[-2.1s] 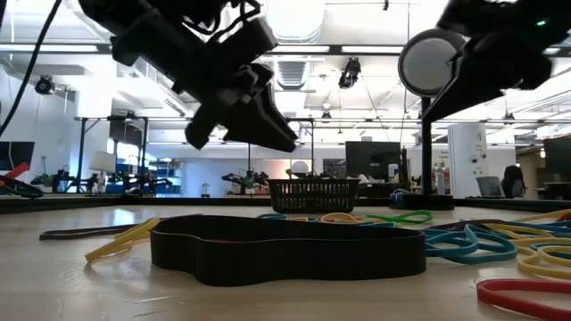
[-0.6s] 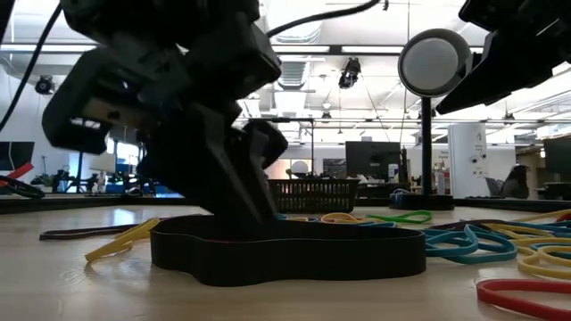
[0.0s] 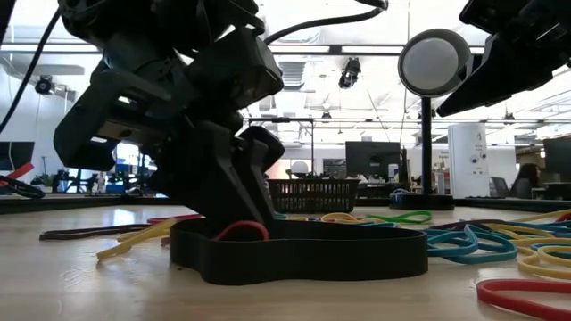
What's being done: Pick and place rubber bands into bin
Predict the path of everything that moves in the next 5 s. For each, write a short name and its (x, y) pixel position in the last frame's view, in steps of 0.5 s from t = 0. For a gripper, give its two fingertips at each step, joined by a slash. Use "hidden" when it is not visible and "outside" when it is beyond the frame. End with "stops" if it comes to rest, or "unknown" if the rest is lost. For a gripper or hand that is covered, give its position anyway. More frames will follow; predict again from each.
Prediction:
wide black rubber band: (298, 250) (301, 247) (299, 247) (299, 247) (299, 247) (299, 249) (301, 249) (303, 249) (308, 248) (311, 248) (306, 246)
twisted yellow rubber band: (139, 239) (148, 239) (146, 239) (146, 239) (146, 239) (148, 242) stops
robot's left gripper: (274, 236)/(266, 238) (275, 221)/(274, 221) (282, 158)/(281, 158) (284, 187)/(273, 188) (275, 206)/(263, 208) (271, 240)/(259, 244) (279, 223)/(268, 226) (273, 226)/(272, 226) (276, 222)/(276, 222) (289, 213)/(289, 213) (293, 199)/(293, 199)

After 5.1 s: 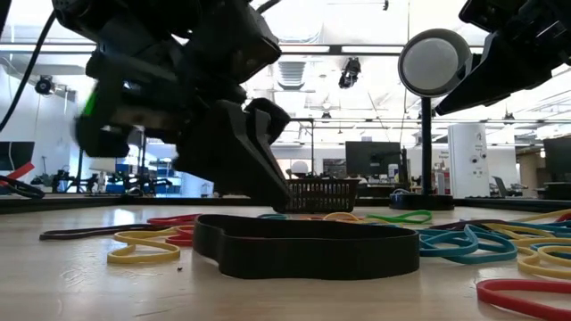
wide black rubber band: (305, 246) (305, 246) (305, 246) (305, 246) (305, 246) (305, 246) (315, 211) (322, 171) (312, 151) (281, 177) (299, 153)
yellow rubber band: hidden hidden hidden hidden hidden (290, 237) (302, 204) (318, 171) (327, 170) (306, 227) (306, 228)
teal rubber band: hidden hidden hidden hidden hidden hidden hidden (362, 221) (376, 235) stops
robot's left gripper: (286, 201)/(286, 201) (288, 195)/(288, 195) (289, 204)/(289, 204) (292, 220)/(290, 221) (296, 220)/(283, 227) (285, 234)/(283, 236) (311, 197)/(311, 197) (336, 84)/(336, 84) (308, 102)/(308, 102) (310, 131)/(310, 131) (327, 82)/(327, 82)

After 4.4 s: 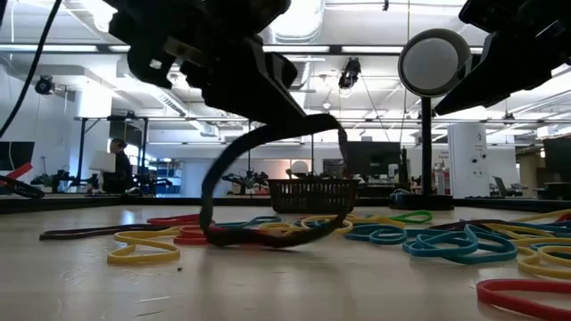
wide black rubber band: (277, 182) (295, 158) (313, 134) (316, 121) (313, 146) (316, 174) (314, 189) hidden hidden hidden hidden
red rubber band: (225, 236) (230, 235) (236, 234) stops
robot's left gripper: (306, 128)/(306, 128) (323, 96)/(323, 96) (329, 57)/(329, 57) (316, 90)/(316, 90) (315, 126)/(315, 126) (312, 159)/(312, 159) (312, 153)/(313, 157) (283, 105)/(283, 107) (236, 111)/(233, 112) (235, 114)/(232, 117) (238, 110)/(235, 112)
robot's right gripper: (441, 110)/(438, 112) (444, 119)/(441, 120) (444, 119)/(441, 121) (443, 117)/(440, 119) (443, 119)/(440, 121) (444, 122)/(441, 124) (442, 121)/(439, 122) (428, 151)/(425, 151) (382, 203)/(381, 198) (381, 212)/(379, 207) (381, 232)/(381, 228)

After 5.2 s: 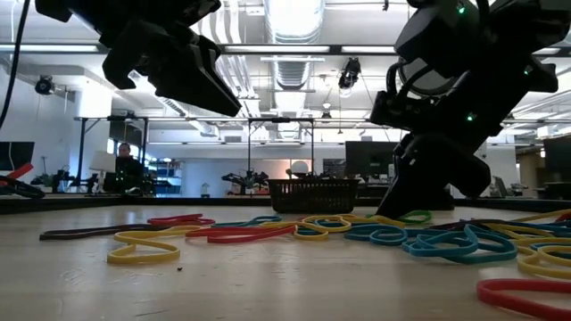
green rubber band: (400, 217) (374, 194) (348, 171) (336, 167) (340, 182) stops
red rubber band: (181, 220) (181, 220) (181, 220) (181, 220) (181, 220) (181, 220) (184, 220) (190, 219) (196, 218) stops
thin dark brown rubber band: (100, 232) (100, 232) (100, 232) (100, 232) (100, 232) (100, 232) (105, 231) (116, 230) (130, 229) stops
robot's left gripper: (239, 109)/(237, 111) (239, 109)/(237, 111) (239, 109)/(236, 111) (239, 109)/(236, 111) (241, 113)/(238, 115) (217, 139)/(213, 142) (189, 200)/(185, 205) (202, 211)/(198, 216) (208, 211)/(208, 211) (228, 189)/(228, 189) (213, 202)/(213, 202)
robot's right gripper: (384, 235)/(384, 235) (371, 200)/(371, 200) (330, 146)/(330, 146) (322, 164)/(322, 164) (325, 175)/(326, 172) (315, 142)/(315, 139) (336, 102)/(332, 101) (362, 116)/(357, 114) (365, 121)/(361, 120) (368, 129)/(364, 127) (366, 129)/(363, 127)

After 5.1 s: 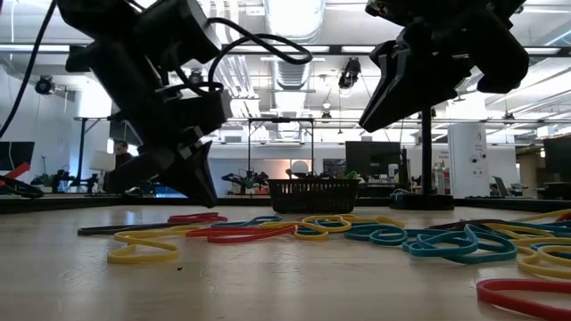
red rubber band: (197, 218) (198, 217) (200, 216) (206, 216) (211, 216) stops
thin dark brown rubber band: (133, 228) (137, 228) (141, 227) (144, 227) (148, 226) stops
robot's left gripper: (213, 202)/(213, 202) (214, 203)/(211, 209) (214, 220)/(211, 226) (209, 244)/(209, 244) (227, 191)/(227, 191) (240, 158)/(240, 158) (237, 185)/(235, 190) (233, 206)/(228, 215) (225, 237)/(223, 241) (208, 252)/(207, 253) (206, 256)/(206, 256)

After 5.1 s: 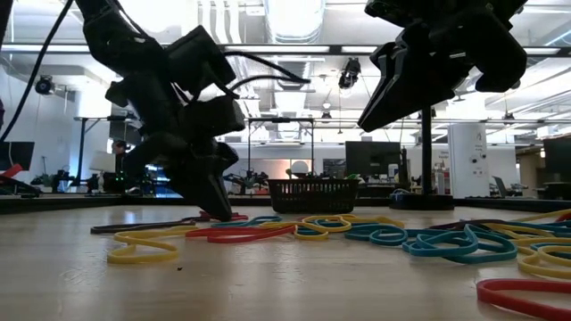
red rubber band: (214, 217) (233, 211) (238, 196) (254, 177) (271, 128) (304, 110) (295, 140) hidden hidden hidden hidden
thin dark brown rubber band: (150, 226) (150, 225) (158, 223) (163, 222) stops
robot's left gripper: (210, 254)/(210, 254) (239, 215)/(238, 215) (233, 179)/(233, 179) (260, 135)/(260, 135) (280, 75)/(280, 75) (298, 73)/(298, 73) (297, 110)/(297, 110) (298, 121)/(298, 122) (297, 120)/(301, 123) (239, 127)/(234, 129) (203, 182)/(195, 184)
robot's right gripper: (364, 129)/(361, 128) (364, 129)/(362, 128) (364, 129)/(362, 128) (364, 129)/(362, 128) (366, 134)/(363, 133) (365, 136)/(362, 134) (365, 137)/(363, 135) (362, 134)/(360, 132) (364, 134)/(362, 133) (386, 173)/(383, 171) (391, 174)/(387, 173)

